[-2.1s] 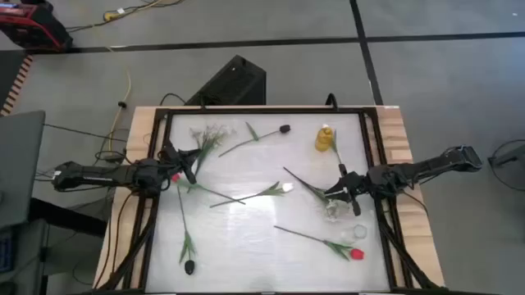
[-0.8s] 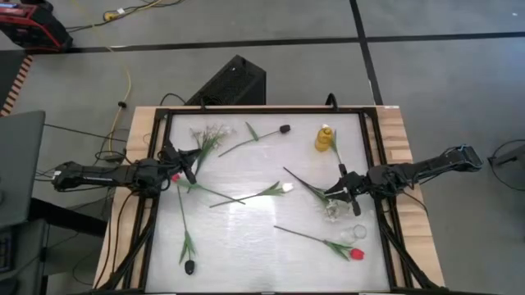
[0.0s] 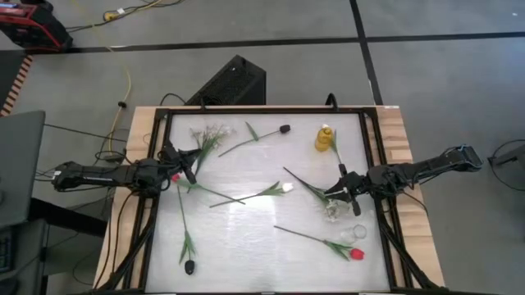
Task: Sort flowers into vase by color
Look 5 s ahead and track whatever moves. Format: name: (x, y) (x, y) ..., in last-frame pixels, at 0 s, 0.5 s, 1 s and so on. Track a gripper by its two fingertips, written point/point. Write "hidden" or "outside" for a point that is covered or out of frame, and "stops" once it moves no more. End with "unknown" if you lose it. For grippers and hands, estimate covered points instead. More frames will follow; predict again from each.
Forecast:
red tulip: (206, 190) (206, 190) (206, 190) (206, 190) (206, 190) (206, 190) (206, 190) (206, 190) (206, 190) (208, 181) (212, 167)
white tulip: (254, 195) (254, 195) (254, 195) (254, 195) (254, 195) (254, 195) (254, 195) (254, 195) (254, 195) (255, 191) (255, 184)
robot's left gripper: (201, 150)/(202, 150) (201, 150)/(201, 150) (206, 158)/(206, 158) (208, 163)/(208, 164) (212, 180)/(212, 180) (218, 188)/(218, 188) (217, 176)/(218, 179) (210, 166)/(211, 168) stops
robot's right gripper: (325, 198)/(324, 194) (325, 198)/(324, 194) (325, 196)/(324, 192) (326, 185)/(325, 181) (314, 180)/(313, 175) (281, 190)/(281, 185) (237, 197)/(237, 193) (213, 201)/(214, 191) (213, 195)/(216, 185) (222, 194)/(224, 189) (234, 180)/(235, 179)

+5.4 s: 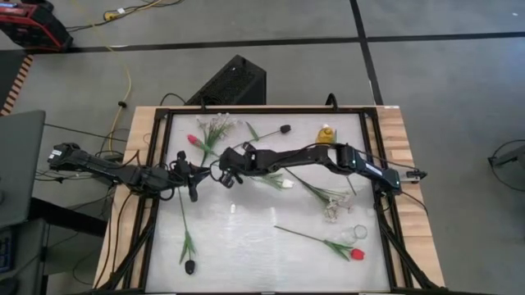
red tulip: (216, 155) (227, 135) (218, 154) (211, 166) (208, 170) (208, 177) (212, 177) (215, 177) (214, 178) (221, 179) (242, 165)
robot's left gripper: (211, 170)/(212, 172) (210, 173)/(211, 176) (215, 176)/(215, 179) (226, 191)/(225, 199) (239, 187)/(239, 197) (239, 193)/(239, 194) (234, 187)/(234, 187) (234, 189)/(234, 189) (234, 188)/(234, 188) (233, 188)/(234, 190) (226, 180)/(227, 186)
robot's right gripper: (228, 164)/(228, 164) (236, 152)/(236, 152) (232, 169)/(232, 169) (224, 181)/(224, 181) (224, 185)/(224, 185) (224, 187)/(225, 183) (229, 191)/(231, 181) (228, 187)/(231, 176) (221, 192)/(223, 182) (223, 188)/(223, 187) (257, 168)/(257, 167)

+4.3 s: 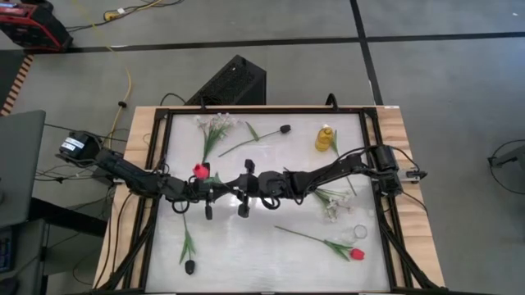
red tulip: (217, 182) (226, 174) (266, 151) (307, 129) (332, 112) (335, 103) (334, 99) (333, 100) (331, 114) stops
robot's left gripper: (234, 188)/(234, 188) (230, 183)/(231, 189) (222, 177)/(224, 183) (223, 188)/(223, 195) (216, 180)/(216, 187) stops
robot's right gripper: (223, 189)/(223, 186) (236, 180)/(236, 179) (281, 158)/(282, 157) (307, 139)/(307, 139) (315, 131)/(315, 131) (324, 116)/(325, 116) (328, 113)/(329, 113) (324, 118)/(327, 116) (326, 129)/(334, 125) (317, 156)/(323, 149) (294, 192)/(299, 182)

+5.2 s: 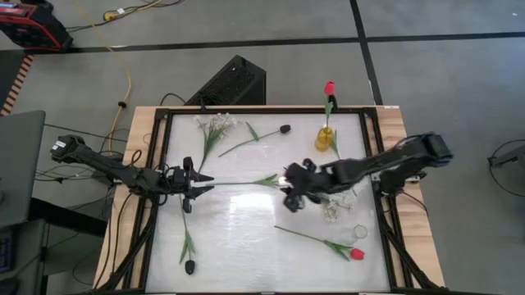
black tulip: (256, 138) (256, 138) (256, 138) (256, 138) (256, 138) (256, 139) (256, 139) (256, 140) (256, 140) (259, 147) (263, 154)
robot's right gripper: (280, 188)/(285, 180) (237, 170)/(239, 161) (241, 150)/(242, 142) (231, 152)/(231, 145) (225, 157)/(225, 149) (229, 158)/(229, 153) (229, 163)/(228, 163) (223, 164)/(223, 161) (224, 158)/(224, 149) (224, 161)/(224, 154) (225, 162)/(225, 162)

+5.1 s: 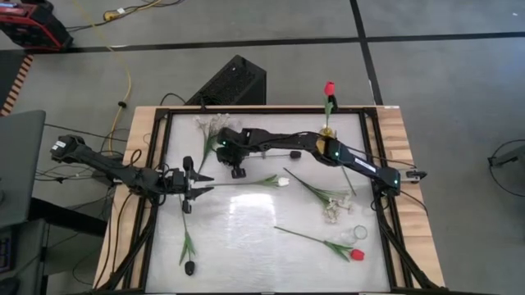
black tulip: (263, 156) (250, 166) (237, 179) (224, 192) (221, 190) (220, 189) (222, 195) (225, 199) (230, 202) (244, 210) (262, 180)
robot's left gripper: (214, 180)/(214, 187) (214, 183)/(214, 190) (218, 179)/(217, 190) (224, 187)/(222, 200) (228, 190)/(228, 193) (228, 191)/(228, 191) (221, 194)/(221, 194) (223, 193)/(223, 193) (224, 191)/(223, 193) (219, 179)/(218, 188) (216, 181)/(214, 191)
robot's right gripper: (225, 164)/(225, 164) (218, 156)/(218, 156) (200, 180)/(200, 180) (193, 184)/(193, 184) (193, 187)/(193, 187) (203, 183)/(202, 170) (226, 189)/(217, 182) (216, 186)/(208, 188) (220, 184)/(219, 184) (257, 197)/(257, 196) (275, 176)/(275, 176)

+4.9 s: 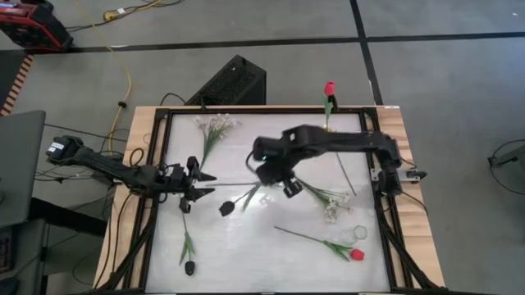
black tulip: (253, 190) (296, 145) (335, 116) (338, 112) (341, 109) (341, 114) (341, 118) (341, 122) stops
robot's right gripper: (271, 181)/(271, 180) (296, 150)/(296, 150) (322, 120)/(322, 120) (330, 116)/(330, 116) (330, 116)/(330, 116) (330, 119)/(330, 118) (326, 125)/(331, 122) (336, 136)/(344, 130) (333, 152)/(338, 149) (319, 170)/(321, 165) (301, 201)/(298, 192)

